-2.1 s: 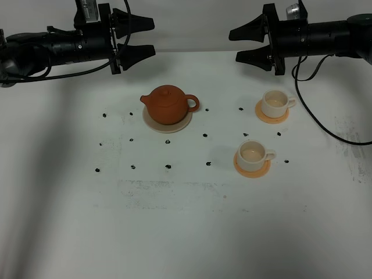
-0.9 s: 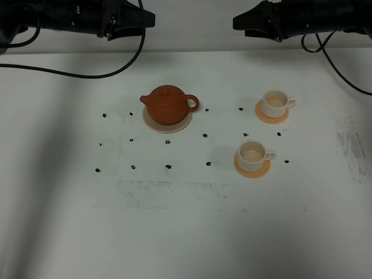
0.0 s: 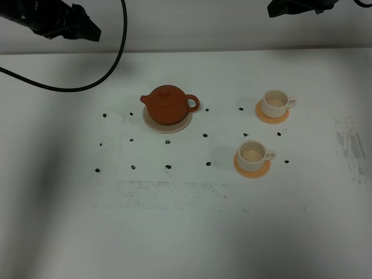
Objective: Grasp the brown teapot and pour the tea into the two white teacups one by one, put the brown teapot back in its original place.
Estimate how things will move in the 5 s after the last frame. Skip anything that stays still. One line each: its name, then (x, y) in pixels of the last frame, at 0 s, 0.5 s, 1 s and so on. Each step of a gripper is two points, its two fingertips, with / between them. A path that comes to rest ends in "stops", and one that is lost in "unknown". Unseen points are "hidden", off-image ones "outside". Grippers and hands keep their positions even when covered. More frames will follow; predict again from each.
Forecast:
left gripper: (100, 35)/(79, 35) (74, 3)/(51, 11) (48, 9)/(26, 20) (111, 39)/(86, 58) (135, 55)/(110, 71) (156, 55)/(131, 69) (172, 58)/(148, 71) (178, 62)/(154, 76) (189, 68)/(166, 82) (201, 77)/(179, 90) (208, 82)/(186, 96)

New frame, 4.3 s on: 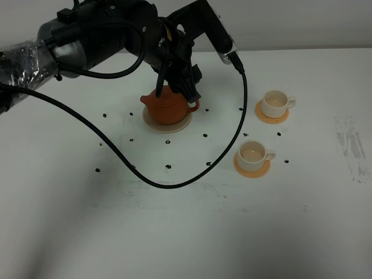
left gripper: (199, 74)/(176, 88) (206, 80)/(184, 94) (212, 86)/(191, 99) (215, 92)/(194, 105) (215, 99)/(195, 112) (216, 100)/(196, 113) (217, 95)/(196, 108) (218, 90)/(197, 104) (222, 102)/(201, 116) (220, 110)/(199, 123) (214, 114)/(193, 126)

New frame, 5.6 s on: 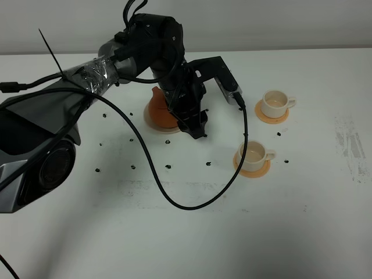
left gripper: (205, 117)/(183, 129) (198, 120)/(175, 130) (195, 122)/(171, 130) (193, 123)/(170, 131) (191, 125)/(168, 132) (193, 126)/(170, 133) (204, 129)/(180, 135) (215, 129)/(191, 137) (214, 133)/(191, 144) (212, 137)/(192, 150) (205, 134)/(187, 149)

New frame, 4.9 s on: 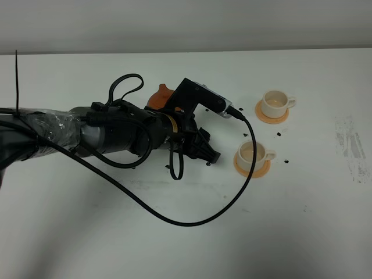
left gripper: (207, 135)/(188, 150) (196, 132)/(178, 147) (187, 134)/(168, 147) (177, 133)/(158, 146) (169, 136)/(151, 149) (164, 150)/(143, 166) (157, 124)/(139, 141) (156, 107)/(141, 125) (163, 110)/(146, 126) (164, 114)/(148, 128) (160, 118)/(149, 128)

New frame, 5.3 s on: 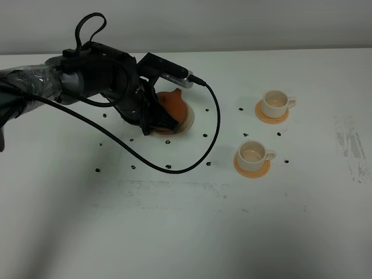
brown teapot: (166, 111) (165, 111) (163, 108) (181, 105) (203, 104) (213, 109) (218, 112) (223, 118) (224, 124) stops
left gripper: (157, 121)/(149, 127) (152, 123)/(148, 127) (149, 120)/(144, 124) (164, 113)/(160, 118) (183, 107)/(179, 112) (187, 106)/(185, 112) (191, 104)/(190, 110) (198, 106)/(195, 112) (201, 108)/(197, 113) (202, 107)/(199, 112) (204, 104)/(200, 109)

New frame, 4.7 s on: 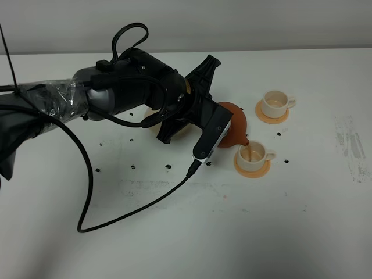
brown teapot: (224, 124) (224, 123) (228, 120) (227, 120) (228, 118) (229, 117) (231, 117) (232, 117) (231, 117) (232, 118) (231, 123)
left gripper: (203, 106)/(200, 110) (205, 103)/(201, 108) (210, 100)/(206, 104) (209, 98)/(205, 103) (211, 97)/(207, 101) (213, 95)/(209, 99) (215, 95)/(211, 99) (217, 95)/(213, 99) (216, 95)/(212, 99) (216, 97)/(211, 101) (211, 103)/(207, 108)

